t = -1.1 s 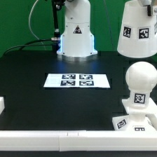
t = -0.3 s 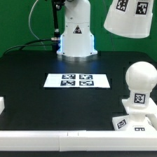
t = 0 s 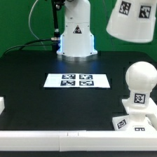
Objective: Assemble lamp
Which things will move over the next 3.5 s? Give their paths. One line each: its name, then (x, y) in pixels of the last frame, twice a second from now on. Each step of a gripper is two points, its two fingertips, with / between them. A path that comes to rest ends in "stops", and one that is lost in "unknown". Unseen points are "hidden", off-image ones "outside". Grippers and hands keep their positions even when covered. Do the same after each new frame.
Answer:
white lamp shade: (133, 14) (141, 35) (144, 55) (142, 71) (141, 80) (140, 83) (139, 85) (139, 86)
gripper: outside outside outside outside outside (152, 63)/outside (150, 54)/outside (140, 35)/outside

